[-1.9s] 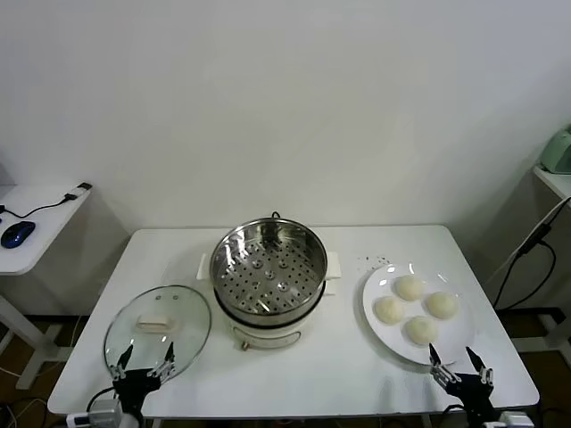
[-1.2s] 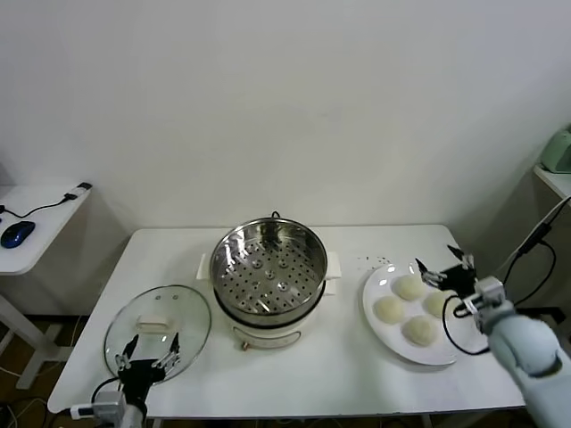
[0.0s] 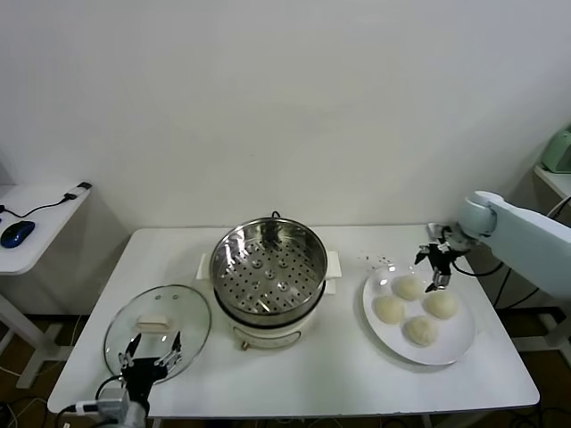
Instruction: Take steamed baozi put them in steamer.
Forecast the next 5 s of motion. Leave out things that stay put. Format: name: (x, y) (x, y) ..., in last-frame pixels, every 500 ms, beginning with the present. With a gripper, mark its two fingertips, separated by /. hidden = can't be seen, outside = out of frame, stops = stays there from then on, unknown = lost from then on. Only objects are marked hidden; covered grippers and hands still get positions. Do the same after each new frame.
white baozi: (409, 287) (409, 287) (405, 286) (405, 280) (365, 239) (318, 224) (286, 240) (272, 247) stops
robot's left gripper: (140, 334)/(179, 332) (140, 337)/(179, 334) (140, 337)/(179, 335) (141, 337)/(179, 335) (142, 334)/(181, 331) (147, 331)/(185, 329) stops
robot's right gripper: (418, 265)/(427, 293) (411, 271)/(419, 298) (410, 273)/(416, 300) (407, 274)/(412, 296) (366, 215)/(377, 237) (277, 226)/(302, 240) (263, 237)/(288, 244) (256, 242)/(285, 250) (265, 222)/(297, 235) (371, 230)/(392, 259) (393, 284)/(404, 316)

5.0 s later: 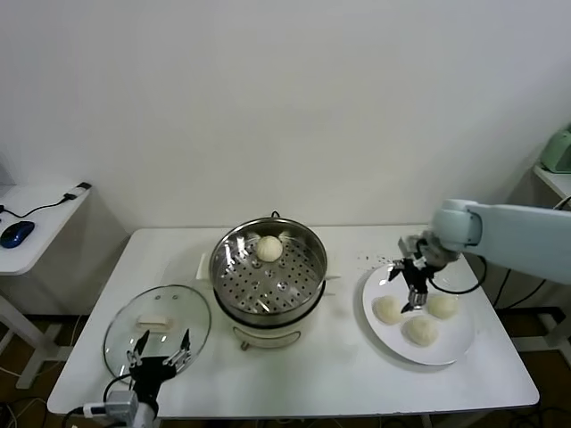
white baozi: (389, 309) (389, 309) (387, 309) (388, 291) (348, 231) (265, 241) (257, 251) (248, 261) (242, 269) stops
robot's right gripper: (393, 284)/(404, 316) (395, 292)/(401, 322) (389, 296)/(394, 321) (388, 276)/(394, 301) (343, 217)/(348, 242) (267, 232)/(270, 258) (244, 254)/(245, 279) (242, 253)/(243, 282) (289, 221)/(295, 251) (400, 261)/(411, 293) (427, 301)/(436, 335)

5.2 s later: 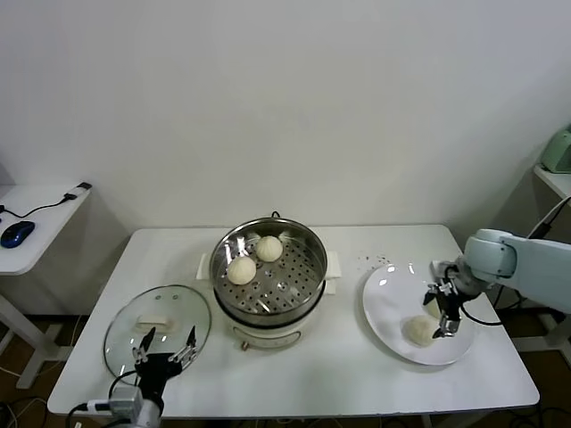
white baozi: (421, 331) (421, 331) (408, 293) (394, 255) (335, 262) (275, 283) (267, 297) stops
robot's left gripper: (155, 328)/(193, 326) (154, 330)/(193, 328) (155, 330)/(193, 328) (154, 327)/(194, 326) (153, 325)/(192, 324) (150, 326)/(190, 324) (149, 326)/(188, 325) (148, 326)/(187, 325) (143, 322)/(183, 320) (146, 328)/(185, 326) (148, 329)/(187, 328)
robot's right gripper: (428, 306)/(436, 339) (425, 313)/(432, 346) (421, 316)/(427, 342) (401, 253)/(411, 278) (295, 227)/(320, 245) (263, 282)/(292, 288) (248, 296)/(281, 300) (275, 254)/(312, 262) (415, 226)/(441, 254) (453, 280)/(467, 311) (450, 290)/(457, 320)

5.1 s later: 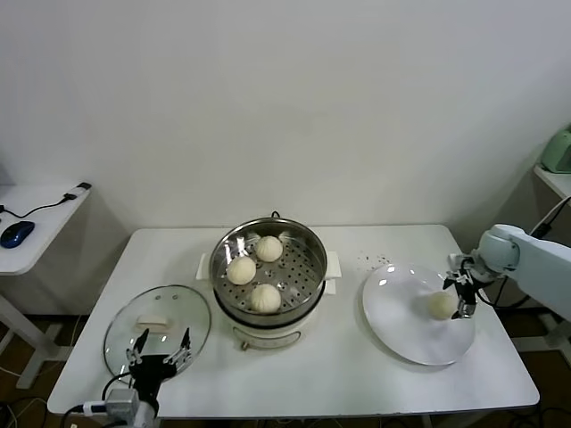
white baozi: (441, 305) (439, 305) (435, 284) (367, 231) (300, 248) (295, 272) stops
robot's left gripper: (148, 329)/(187, 328) (150, 329)/(189, 328) (152, 328)/(191, 327) (152, 323)/(192, 322) (149, 322)/(189, 321) (150, 323)/(190, 322) (149, 324)/(189, 323) (148, 322)/(188, 321) (139, 314)/(179, 313) (133, 310)/(175, 310) (107, 301)/(149, 309)
robot's right gripper: (447, 289)/(455, 319) (441, 292)/(447, 319) (433, 274)/(440, 298) (359, 212)/(366, 238) (301, 239)/(306, 265) (297, 260)/(301, 285) (288, 254)/(293, 285) (277, 184)/(270, 215) (370, 139)/(343, 156) (440, 221)/(409, 226) (449, 307)/(416, 307)

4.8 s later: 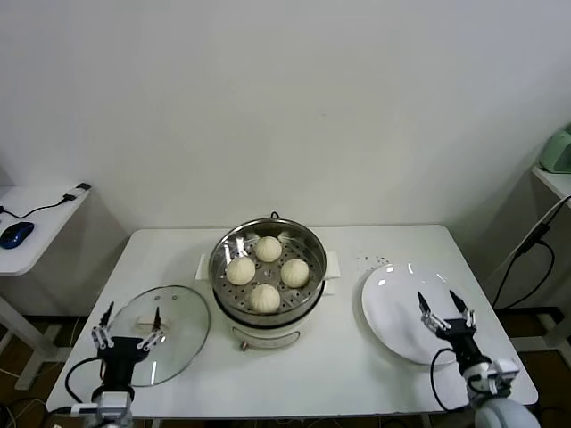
glass lid with white handle: (157, 335) (157, 335) (157, 335) (157, 335) (157, 335) (138, 322) (113, 292) (167, 263) (237, 260) (266, 264) (267, 265)
robot's left gripper: (117, 304)/(161, 308) (124, 307)/(152, 322) (137, 316)/(154, 332) (140, 303)/(151, 319) (146, 305)/(150, 315) (143, 309)/(143, 310) (101, 269)/(103, 270) (143, 229)/(144, 232) (226, 226)/(227, 229) (261, 229)/(262, 232) (265, 234)/(265, 237)
robot's right gripper: (449, 292)/(417, 293) (448, 317)/(415, 316) (448, 325)/(415, 322) (448, 330)/(414, 327) (445, 332)/(411, 329) (444, 330)/(409, 328) (446, 328)/(411, 326) (440, 327)/(405, 326) (441, 327)/(405, 326) (444, 330)/(408, 328) (446, 330)/(410, 328)

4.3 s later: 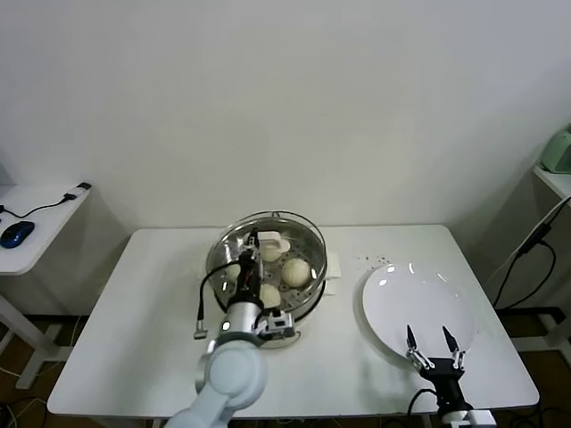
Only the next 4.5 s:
robot's left gripper: (253, 228)/(254, 231) (266, 232)/(266, 235) (260, 235)/(260, 237) (260, 236)/(262, 244) (250, 230)/(263, 254) (191, 236)/(225, 257) (140, 279)/(180, 284) (148, 301)/(185, 302) (150, 307)/(187, 307) (152, 306)/(189, 306)

